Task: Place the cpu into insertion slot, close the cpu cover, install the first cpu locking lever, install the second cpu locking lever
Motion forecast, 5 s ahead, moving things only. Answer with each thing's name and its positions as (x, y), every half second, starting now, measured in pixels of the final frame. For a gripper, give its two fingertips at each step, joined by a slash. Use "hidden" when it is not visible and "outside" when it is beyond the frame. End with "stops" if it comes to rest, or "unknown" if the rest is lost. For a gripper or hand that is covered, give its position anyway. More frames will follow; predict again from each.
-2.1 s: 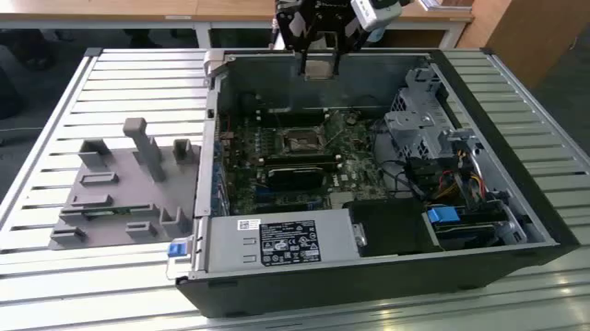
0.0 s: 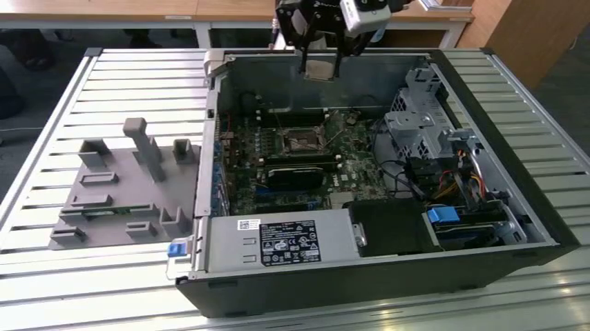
gripper: (334, 74)/(306, 70) (334, 76)/(307, 70) (335, 77)/(309, 70) (335, 79)/(310, 70) (336, 80)/(311, 70) (336, 81)/(312, 71) (336, 83)/(314, 71) (336, 84)/(315, 71) stops

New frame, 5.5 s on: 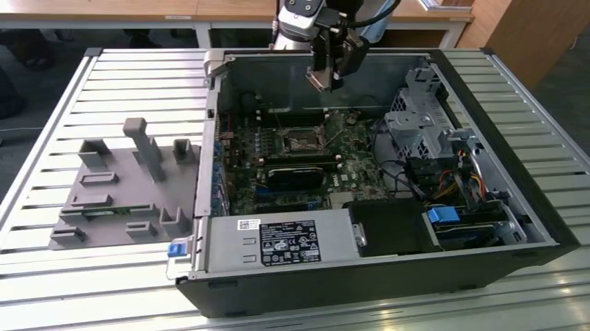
square silver CPU: (322, 79) (322, 80) (322, 81) (322, 82) (322, 83) (320, 85) (319, 88) (317, 91) (315, 94) (314, 97) (312, 100)
gripper: (335, 90)/(321, 74) (334, 91)/(322, 75) (334, 92)/(324, 75) (333, 94)/(325, 76) (331, 94)/(324, 77) (329, 95)/(323, 78) (328, 99)/(322, 82) (325, 103)/(319, 85) (322, 105)/(317, 88) (320, 108)/(316, 91) (318, 112)/(314, 95)

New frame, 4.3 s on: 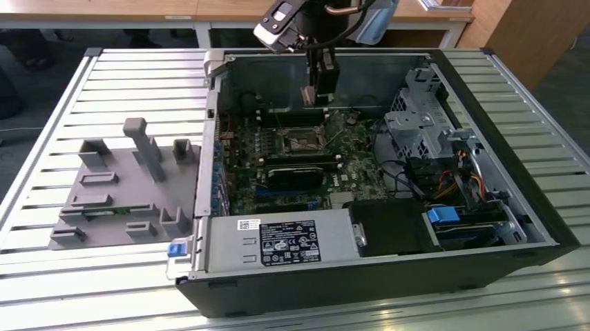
square silver CPU: (314, 96) (313, 99) (312, 102) (310, 105) (309, 108) (309, 110) (308, 112) (308, 114) (307, 116) stops
gripper: (321, 107)/(316, 90) (319, 111)/(314, 94) (317, 114)/(313, 97) (316, 117)/(312, 100) (315, 118)/(311, 101) (314, 121)/(311, 104) (313, 124)/(310, 107) (312, 126)/(309, 110) (312, 128)/(309, 111) (311, 130)/(308, 113) (310, 133)/(307, 116)

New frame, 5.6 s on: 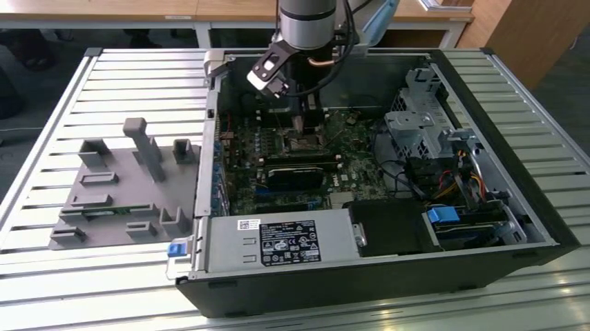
square silver CPU: (305, 123) (305, 125) (305, 128) (304, 130) (304, 132) (304, 133) (303, 135) stops
gripper: (309, 136)/(306, 119) (308, 138)/(305, 121) (307, 140)/(305, 123) (307, 142)/(304, 126) (306, 144)/(304, 127) (306, 145)/(304, 129) (305, 146)/(303, 130) stops

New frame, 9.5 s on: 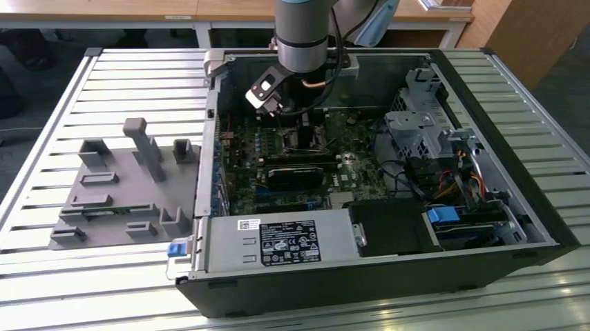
gripper: (304, 149)/(303, 130) (304, 146)/(303, 132) (304, 143)/(303, 135) (303, 139)/(303, 139) (303, 139)/(303, 138) (303, 138)/(303, 138) (303, 137)/(303, 137) (304, 136)/(303, 136) (304, 134)/(304, 133) (304, 130)/(304, 130) (304, 126)/(304, 125)

